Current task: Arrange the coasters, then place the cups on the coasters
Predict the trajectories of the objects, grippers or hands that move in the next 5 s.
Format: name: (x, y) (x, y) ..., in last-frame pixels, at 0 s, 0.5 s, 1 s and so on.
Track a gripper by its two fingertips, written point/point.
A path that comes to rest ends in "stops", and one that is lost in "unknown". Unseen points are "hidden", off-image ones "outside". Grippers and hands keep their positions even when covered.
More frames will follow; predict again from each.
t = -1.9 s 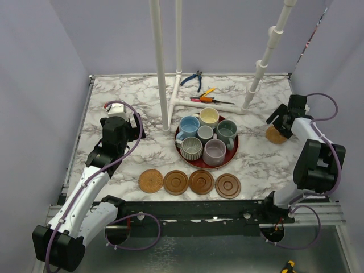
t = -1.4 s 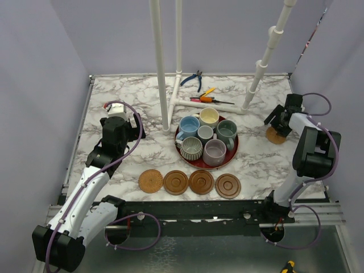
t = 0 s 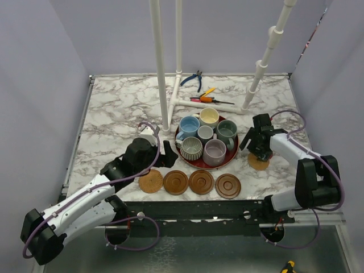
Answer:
light woven coaster: (258, 160) (255, 174) (254, 178) stops
dark wooden coaster: (228, 186) (228, 186) (228, 186) (229, 186) (228, 186) (226, 185) (225, 184) (225, 182) stops
robot's left gripper: (161, 153)/(178, 155) (173, 171)/(189, 176) (184, 177)/(200, 184) (205, 180)/(216, 189) (208, 185)/(218, 195) (206, 182)/(216, 191) (204, 182)/(215, 191) (204, 183)/(215, 192) (207, 178)/(220, 189) (190, 147)/(207, 156) (160, 124)/(180, 131)
robot's right gripper: (242, 151)/(257, 160) (238, 165)/(254, 175) (234, 175)/(249, 184) (229, 182)/(243, 189) (228, 183)/(240, 189) (226, 183)/(238, 189) (225, 183)/(237, 189) (224, 182)/(235, 188) (224, 176)/(236, 183) (236, 163)/(251, 172) (241, 166)/(256, 177)

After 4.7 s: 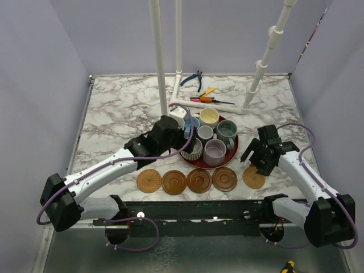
robot's left gripper: (178, 133)/(196, 141) (156, 127)/(175, 133) stops
robot's right gripper: (241, 161)/(256, 172) (240, 168)/(255, 178) (234, 168)/(247, 179) (238, 148)/(253, 159) (244, 153)/(262, 163) (245, 163)/(263, 172) stops

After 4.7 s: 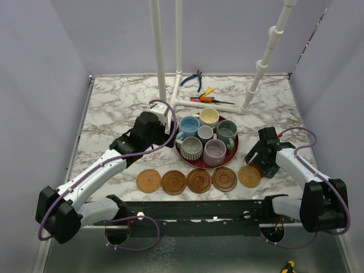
small red coaster: (257, 169) (257, 169) (257, 169) (257, 169) (257, 169) (257, 166) (260, 153) (263, 151) stops
robot's right gripper: (248, 163)/(263, 175) (249, 159)/(264, 171) (252, 154)/(266, 167) (252, 163)/(266, 177) (250, 164)/(264, 178) (251, 162)/(265, 175) (254, 147)/(267, 159) (256, 148)/(271, 160) (247, 153)/(257, 162) (243, 154)/(249, 160) (242, 155)/(248, 162)

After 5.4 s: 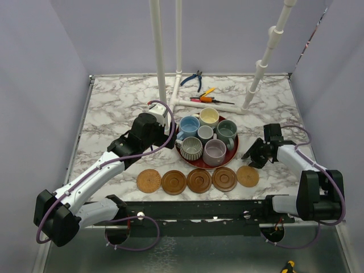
small red coaster: (263, 151) (263, 151) (263, 151) (263, 151) (263, 151) (262, 155) (261, 160) (260, 164) (260, 165) (260, 165) (267, 170)
robot's right gripper: (243, 158)/(249, 164) (243, 159)/(250, 166) (252, 141)/(265, 150) (254, 135)/(271, 144) (256, 137)/(272, 145) (257, 145)/(272, 153) (256, 156)/(271, 165) (251, 150)/(263, 159) (242, 148)/(251, 156) (243, 148)/(252, 156) (251, 154)/(260, 162)

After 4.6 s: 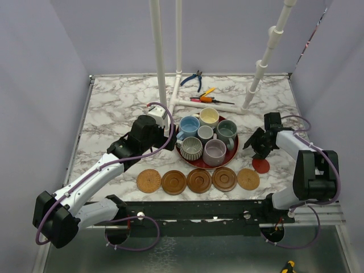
small red coaster: (260, 165) (267, 170) (267, 170) (267, 170) (268, 171) (268, 173) (268, 175) (269, 177) stops
robot's left gripper: (157, 132)/(176, 138) (157, 132)/(176, 138) (157, 132)/(176, 138) (157, 132)/(176, 138) (157, 131)/(176, 137) (157, 131)/(176, 137) (157, 131)/(176, 137) (157, 131)/(176, 137) (157, 131)/(176, 137) (151, 129)/(171, 134) (136, 127)/(156, 128)
robot's right gripper: (245, 149)/(253, 157) (252, 154)/(261, 162) (254, 146)/(265, 155) (254, 145)/(265, 154) (256, 150)/(267, 159) (256, 153)/(267, 162) (256, 155)/(267, 164) (256, 157)/(267, 166) (256, 156)/(268, 166) (247, 149)/(259, 157) (229, 166)/(240, 169)

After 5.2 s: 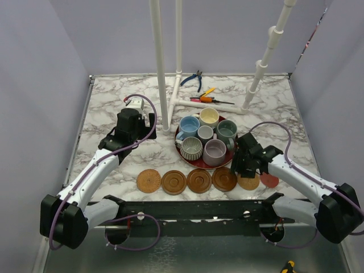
robot's right gripper: (230, 173)/(241, 176) (228, 177)/(238, 179) (229, 179)/(239, 180) (228, 178)/(238, 180) (223, 159)/(240, 162) (223, 140)/(239, 143) (221, 144)/(232, 145) (220, 144)/(227, 145) (220, 146)/(223, 146) (221, 146)/(223, 145) (225, 140)/(226, 140)

